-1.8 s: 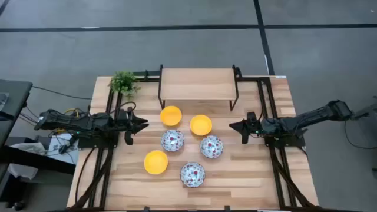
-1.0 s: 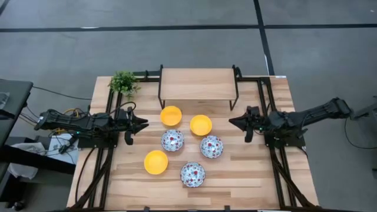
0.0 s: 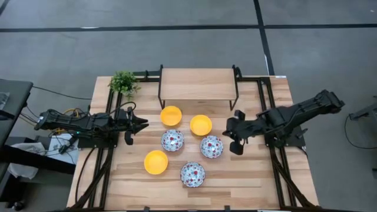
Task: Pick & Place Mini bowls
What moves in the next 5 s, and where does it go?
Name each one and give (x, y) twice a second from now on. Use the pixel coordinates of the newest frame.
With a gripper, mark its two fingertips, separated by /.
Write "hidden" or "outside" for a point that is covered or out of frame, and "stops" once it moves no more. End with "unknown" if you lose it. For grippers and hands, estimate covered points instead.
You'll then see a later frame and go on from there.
floral patterned bowl with red outside: (211, 147) (211, 147) (211, 147) (211, 147) (211, 147) (211, 147) (211, 147) (212, 147) (213, 148) (212, 145) (205, 133)
robot's left gripper: (149, 122)/(149, 125) (149, 122)/(149, 125) (150, 122)/(150, 126) (150, 122)/(150, 126) (150, 122)/(150, 125) (150, 122)/(150, 125) (150, 122)/(150, 125) (150, 122)/(150, 125) (150, 122)/(150, 125) (150, 120)/(149, 123) (158, 119)/(158, 123)
robot's right gripper: (223, 135)/(223, 135) (225, 137)/(225, 137) (224, 142)/(224, 141) (224, 147)/(227, 142) (220, 146)/(225, 142) (220, 145)/(226, 141) (218, 146)/(224, 143) (219, 145)/(221, 144) (220, 145)/(220, 145) (219, 144)/(219, 144) (209, 124)/(209, 124)

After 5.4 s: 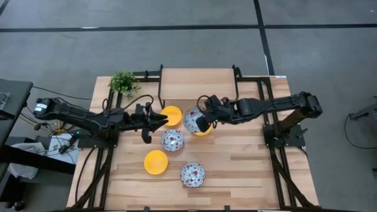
floral patterned bowl with red outside: (196, 120) (194, 113) (191, 104) (188, 102) (185, 100) (183, 98) (182, 97) (181, 96) stops
robot's left gripper: (169, 118)/(169, 121) (176, 113)/(177, 117) (176, 107)/(178, 110) (174, 102)/(176, 105) (174, 98)/(175, 100) (173, 96)/(174, 97) (172, 95)/(173, 96) (172, 94)/(173, 94) (172, 92)/(172, 92) stops
robot's right gripper: (203, 111)/(203, 111) (201, 102)/(201, 102) (200, 96)/(200, 96) (195, 96)/(195, 96) (193, 95)/(193, 95) (190, 96)/(190, 96) (189, 95)/(189, 95) (188, 96)/(189, 95) (187, 96)/(188, 95) (184, 100)/(189, 96) (183, 103)/(189, 97)

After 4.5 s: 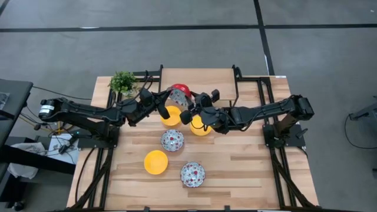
floral patterned bowl with red outside: (180, 95) (179, 95) (178, 93) (178, 89) (179, 85) (186, 80) (185, 77) (179, 74) (177, 76) stops
robot's left gripper: (171, 91)/(171, 91) (170, 90)/(170, 90) (166, 86)/(166, 86) (166, 84)/(166, 84) (169, 82)/(169, 82) (177, 76)/(177, 76) (174, 73)/(174, 73) (168, 73)/(168, 73) (168, 77)/(168, 77) stops
robot's right gripper: (184, 100)/(189, 96) (183, 103)/(189, 97) (183, 104)/(189, 98) (188, 103)/(192, 98) (207, 99)/(207, 99) (222, 105)/(222, 105) (229, 112)/(229, 112) (229, 117)/(229, 117) (235, 117)/(235, 117) stops

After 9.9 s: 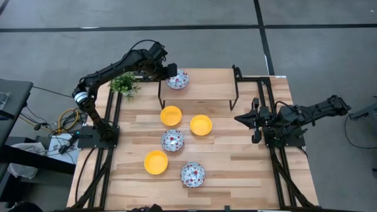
robot's left gripper: (166, 79)/(170, 79) (165, 79)/(171, 78) (166, 79)/(171, 78) (166, 79)/(172, 78) (168, 82)/(174, 81) (166, 77)/(171, 76) (173, 92)/(177, 94) (170, 128)/(174, 131) (161, 135)/(166, 138) (157, 143)/(161, 146) (151, 139)/(155, 142)
robot's right gripper: (235, 118)/(235, 118) (235, 118)/(235, 118) (235, 118)/(235, 118) (235, 118)/(235, 118) (236, 117)/(236, 117) (237, 116)/(237, 116) (237, 116)/(237, 116) (237, 116)/(237, 116) (237, 116)/(237, 116) (234, 122)/(234, 122) (222, 129)/(222, 129)

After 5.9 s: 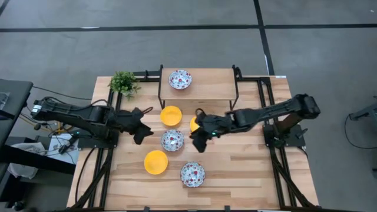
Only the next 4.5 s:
floral patterned bowl with red outside: (193, 175) (193, 175) (193, 175) (193, 175) (192, 175) (192, 175) (192, 175) (193, 173) (193, 169) (193, 165)
robot's right gripper: (189, 137)/(190, 135) (185, 141)/(187, 139) (186, 144)/(188, 142) (205, 165)/(206, 161) (201, 170)/(202, 166) (200, 171)/(201, 167) (199, 171)/(200, 167) (199, 168)/(200, 166) (199, 168)/(199, 167) (198, 156)/(198, 156)

